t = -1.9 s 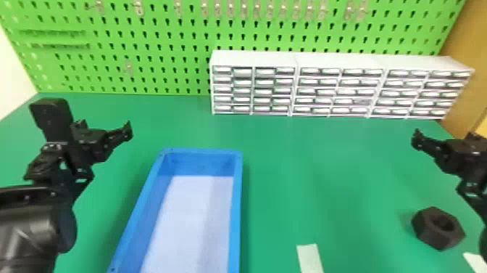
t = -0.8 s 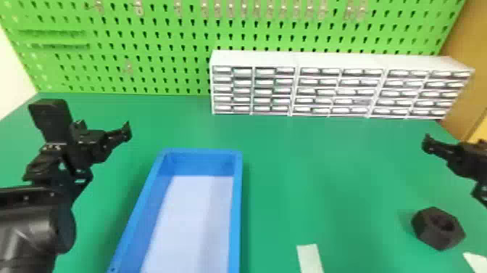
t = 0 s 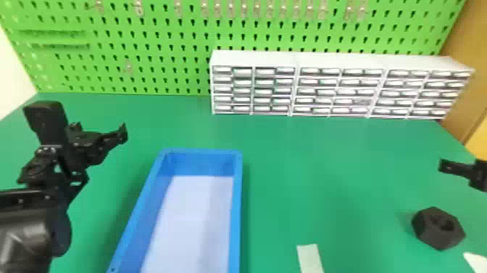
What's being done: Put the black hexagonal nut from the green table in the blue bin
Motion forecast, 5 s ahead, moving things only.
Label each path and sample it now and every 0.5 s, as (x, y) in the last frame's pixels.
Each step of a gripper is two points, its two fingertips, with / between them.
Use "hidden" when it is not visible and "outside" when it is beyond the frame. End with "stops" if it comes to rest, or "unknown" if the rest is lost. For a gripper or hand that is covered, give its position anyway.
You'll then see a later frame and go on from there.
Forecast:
robot's right gripper: (440, 163)/outside (470, 186)/outside outside outside (482, 208)/outside (467, 206)/outside (467, 212)/outside (468, 219)/outside (460, 219)/outside (455, 221)/outside (453, 222)/outside

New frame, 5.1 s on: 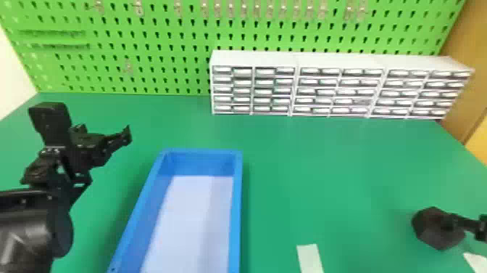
black hexagonal nut: (438, 228) (438, 228) (438, 228) (438, 229) (438, 229) (444, 228) (446, 229) (445, 228) (445, 216) (436, 185) (414, 161)
robot's right gripper: (453, 221)/outside (448, 220)/outside (444, 221)/outside (443, 224)/outside (444, 226)/outside (453, 230)/(474, 237) (455, 231)/(468, 234) (454, 228)/(467, 232) (457, 214)/(470, 217) (447, 180)/(460, 182) (424, 155)/(436, 156)

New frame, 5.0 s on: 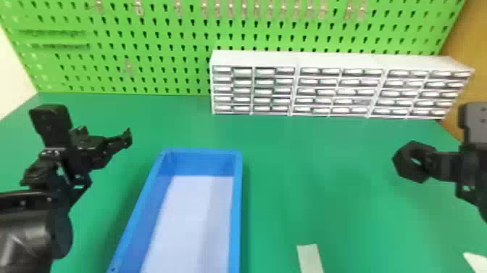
black hexagonal nut: (416, 162) (386, 150) (358, 143) (332, 140) (307, 136) (284, 141) (265, 151) (252, 156) (240, 160) (229, 164) (219, 169)
robot's right gripper: (426, 157)/(438, 157) (394, 143)/(405, 142) (364, 134)/(374, 133) (336, 131)/(346, 129) (310, 128)/(319, 125) (288, 131)/(296, 128) (266, 143)/(274, 139) (254, 147)/(263, 143) (242, 150)/(251, 146) (232, 154)/(240, 149) (221, 159)/(229, 154)

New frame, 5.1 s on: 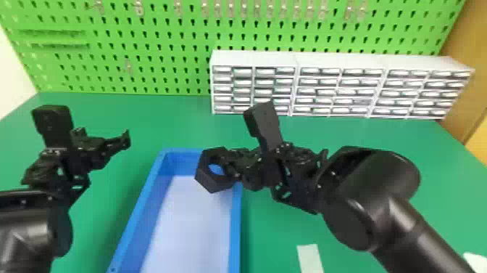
black hexagonal nut: (217, 170) (209, 173) (202, 176) (208, 204) (204, 194) stops
robot's right gripper: (219, 159)/(227, 154) (210, 163)/(219, 158) (205, 165)/(214, 159) (201, 168)/(219, 156) (201, 169)/(224, 154) (205, 167)/(229, 153) (233, 151)/(257, 140) (277, 142)/(307, 134) (318, 142)/(350, 137) (360, 140)/(395, 139) (392, 153)/(428, 154)

